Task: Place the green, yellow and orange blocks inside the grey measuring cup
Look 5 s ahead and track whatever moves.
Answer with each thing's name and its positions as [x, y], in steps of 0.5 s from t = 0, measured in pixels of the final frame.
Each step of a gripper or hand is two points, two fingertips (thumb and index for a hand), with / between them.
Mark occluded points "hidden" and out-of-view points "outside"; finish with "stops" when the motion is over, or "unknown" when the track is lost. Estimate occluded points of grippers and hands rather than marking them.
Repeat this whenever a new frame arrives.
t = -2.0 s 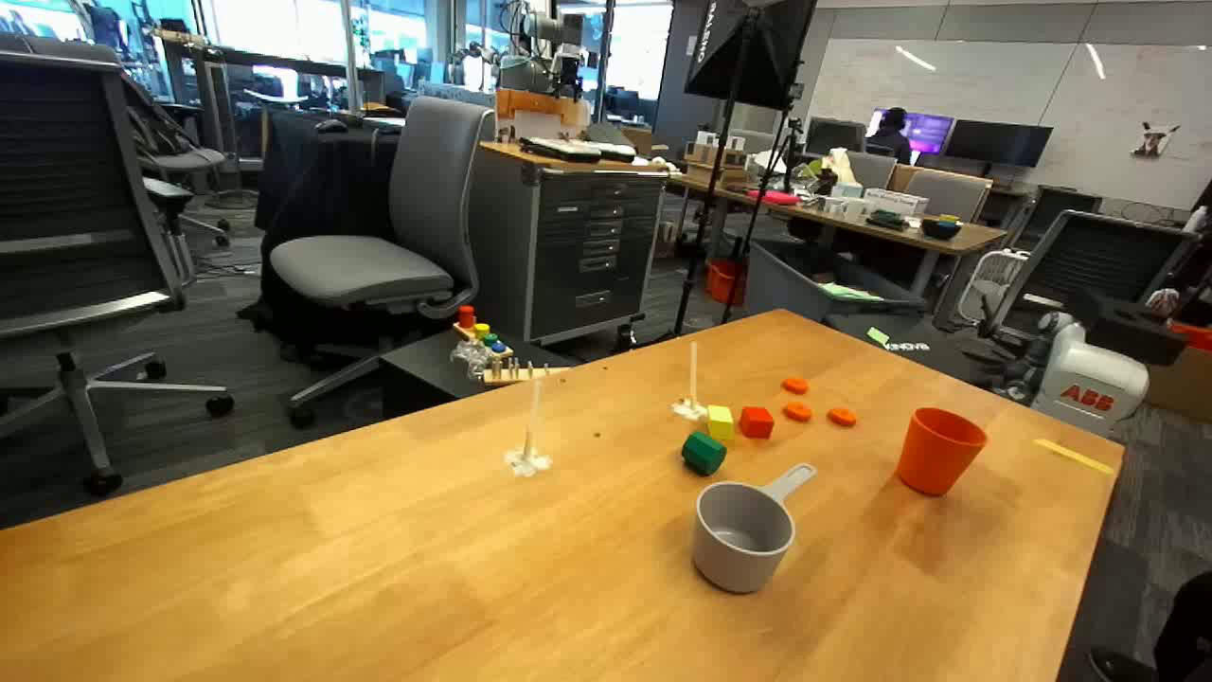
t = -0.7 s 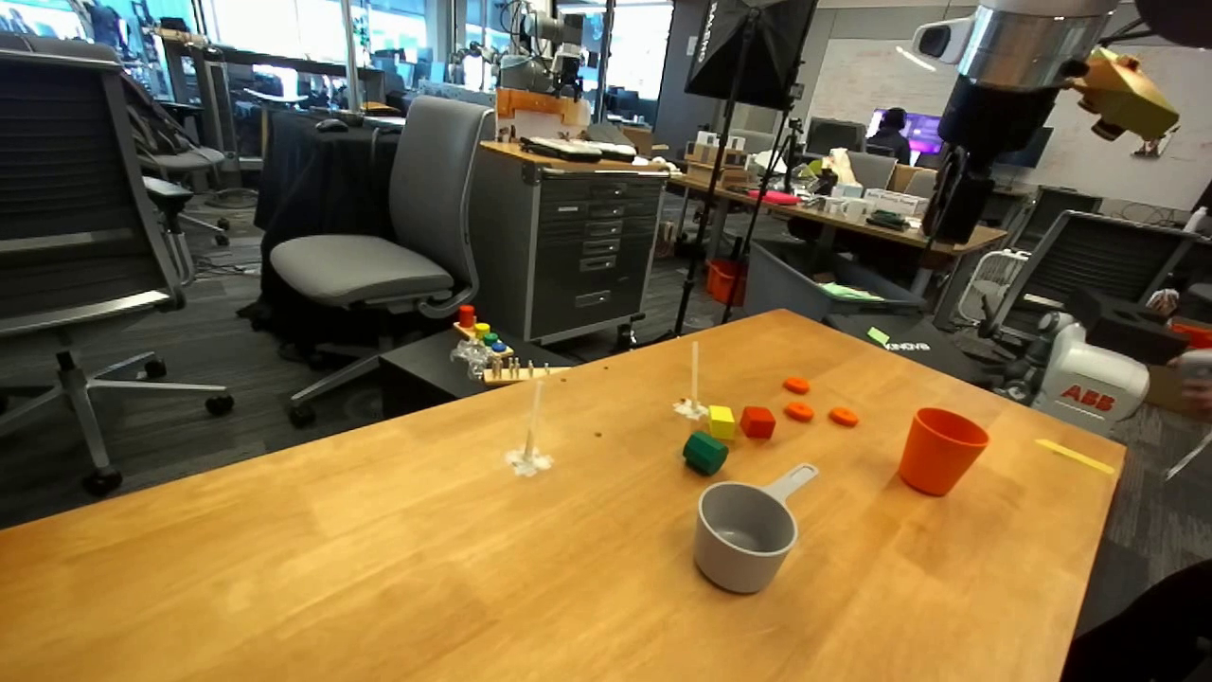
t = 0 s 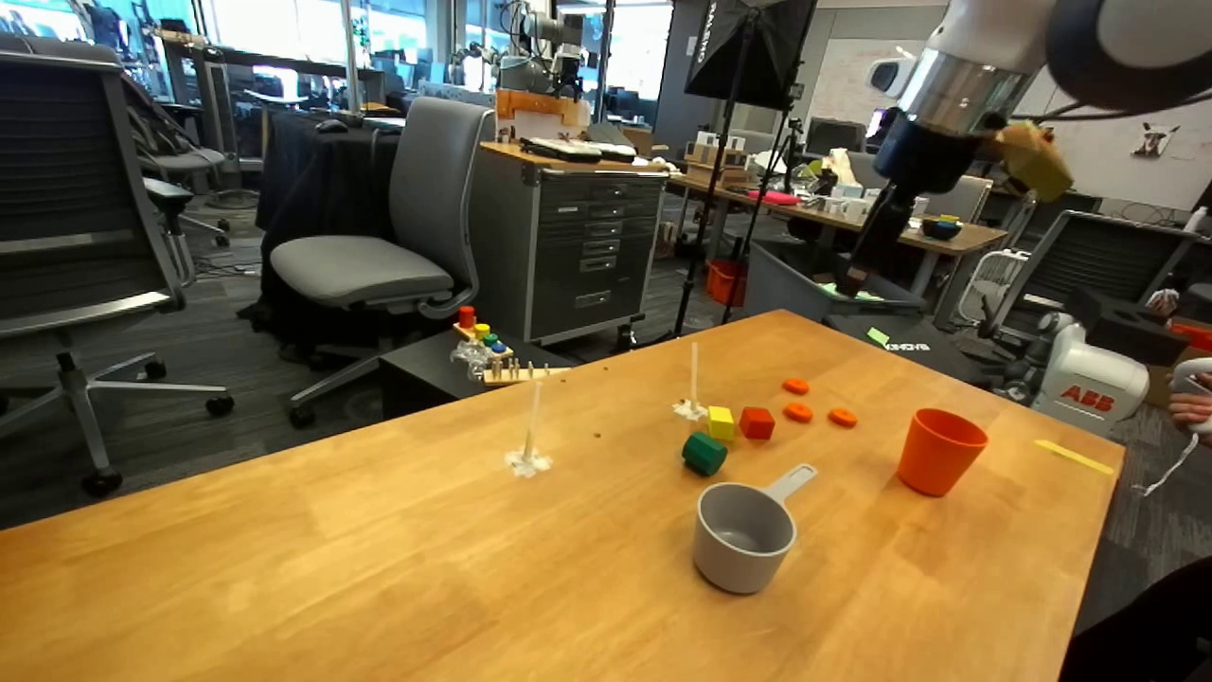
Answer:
green block: [705, 453] [705, 453] [705, 453] [705, 453] [705, 453] [704, 452] [694, 439] [670, 394] [708, 421] [784, 449] [763, 470]
human hand holding controller: [1195, 377]/[1170, 398] [1197, 404]/[1179, 428] outside outside outside outside outside outside outside outside outside
gripper: [858, 260]/[846, 292] [725, 352]/[704, 383] [707, 419]/[678, 448] [706, 434]/[672, 464] [727, 436]/[690, 464] [731, 438]/[712, 462] [710, 437]/[699, 456] [668, 373]/[656, 392] [725, 421]/[718, 450] [796, 443]/[795, 474] [771, 464]/[770, 495]

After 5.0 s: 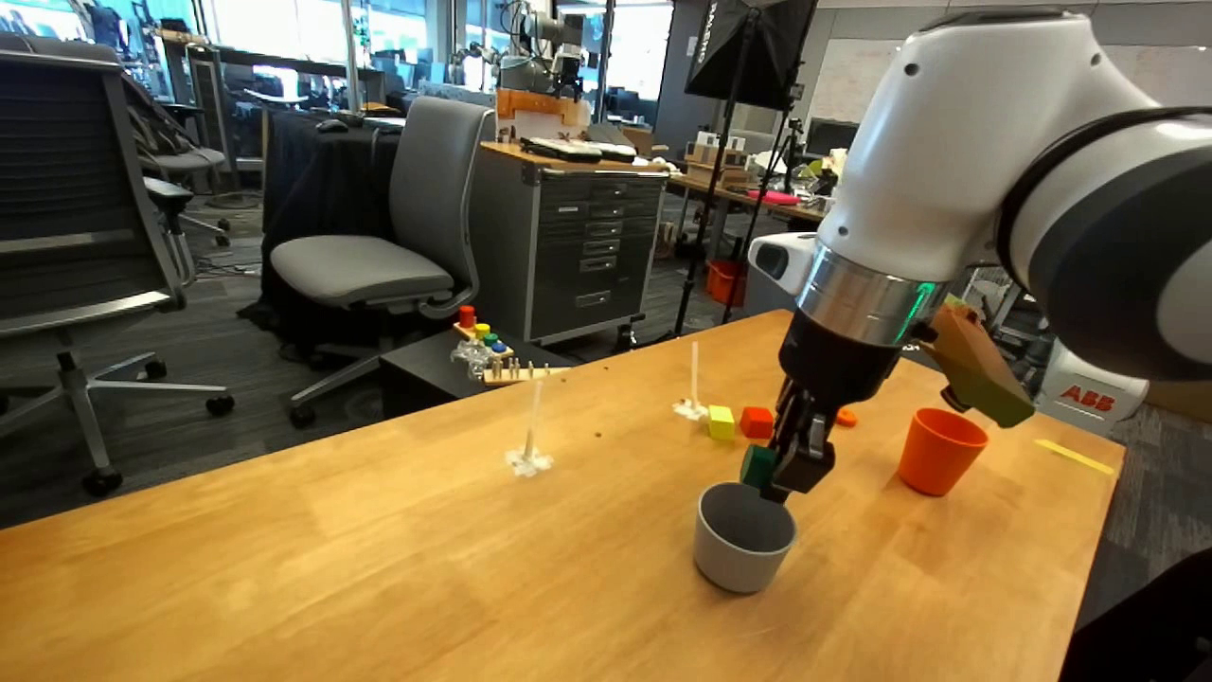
green block: [763, 470] [751, 500] [744, 538] stops
yellow block: [720, 422] [720, 422] [720, 422] [720, 422] [720, 422] [720, 422] [720, 422] [720, 422] [720, 422] [712, 414] [683, 387]
human hand holding controller: outside outside outside [1153, 390]/[1125, 407] [1125, 417]/[1098, 432] [1163, 434]/[1135, 453] [1191, 435]/[1166, 456] [1206, 441]/[1187, 462] [1210, 441]/[1195, 462] [1210, 394]/[1195, 415] outside
gripper: [771, 464]/[770, 495] [758, 470]/[757, 515] [788, 364]/[783, 426] [791, 317]/[777, 362] [727, 347]/[726, 384] [708, 373]/[711, 405] [701, 399]/[703, 430] [710, 399]/[711, 429] [718, 418]/[720, 442] [714, 417]/[714, 429] [672, 381]/[672, 394]

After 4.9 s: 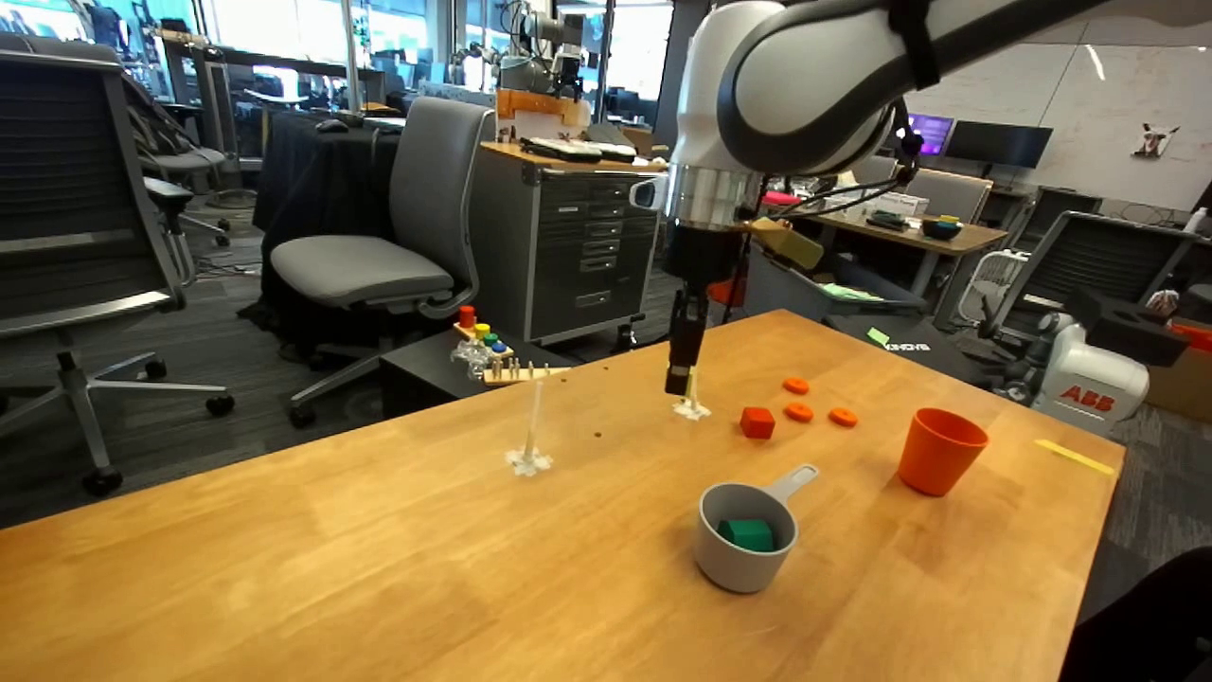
yellow block: [680, 379] [703, 441] [739, 511] [754, 540] stops
human hand holding controller: outside outside outside outside [1203, 398]/[1175, 421] [1207, 399]/[1187, 422] [1204, 405]/[1187, 423] [1170, 443]/[1131, 437] [1175, 470]/[1131, 476] [1180, 484]/[1141, 465] [1201, 468]/[1167, 449]
gripper: [677, 380]/[676, 392] [691, 440]/[694, 456] [749, 497]/[755, 519] [754, 414]/[760, 460] [764, 349]/[767, 393] [762, 363]/[772, 407] [776, 358]/[802, 400] [771, 353]/[797, 392] [758, 369]/[782, 404] [742, 398]/[769, 433] [748, 421]/[764, 441]

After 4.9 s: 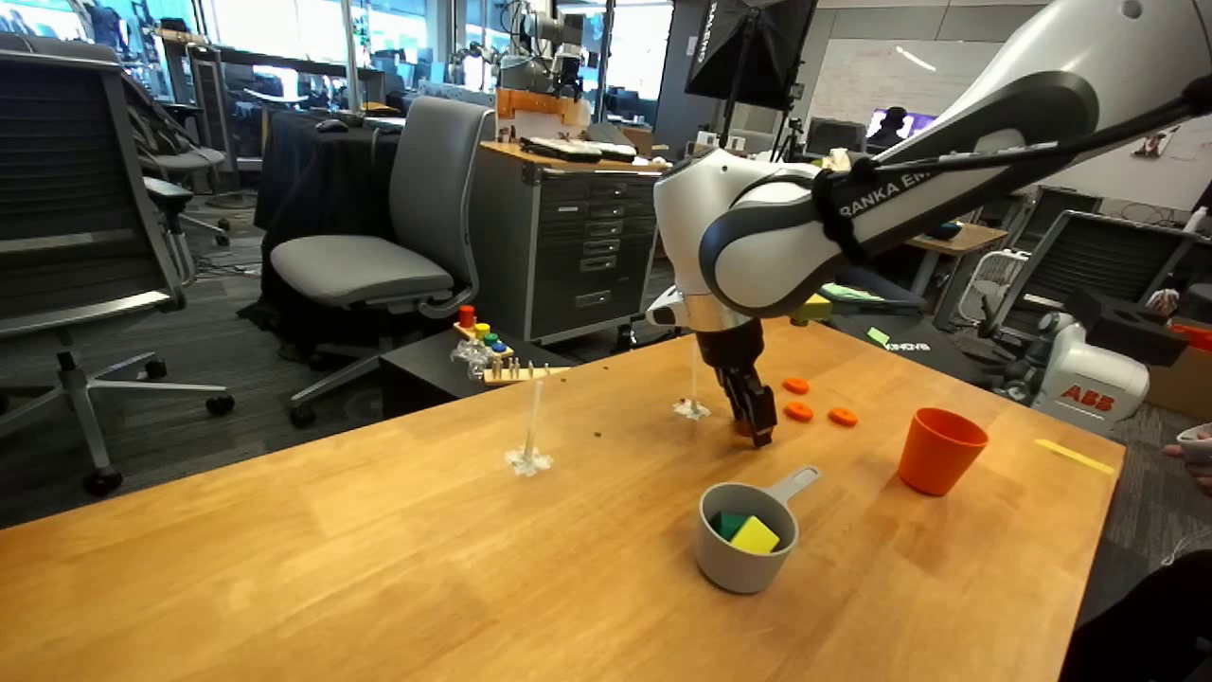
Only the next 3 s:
orange block: [756, 422] [760, 406] [748, 364] [766, 447] [781, 519] stops
gripper: [743, 417]/[763, 442] [750, 401]/[760, 415] [734, 356]/[747, 372] [753, 461]/[772, 480] [761, 503]/[783, 528] [743, 405]/[786, 453] [786, 241]/[844, 291]

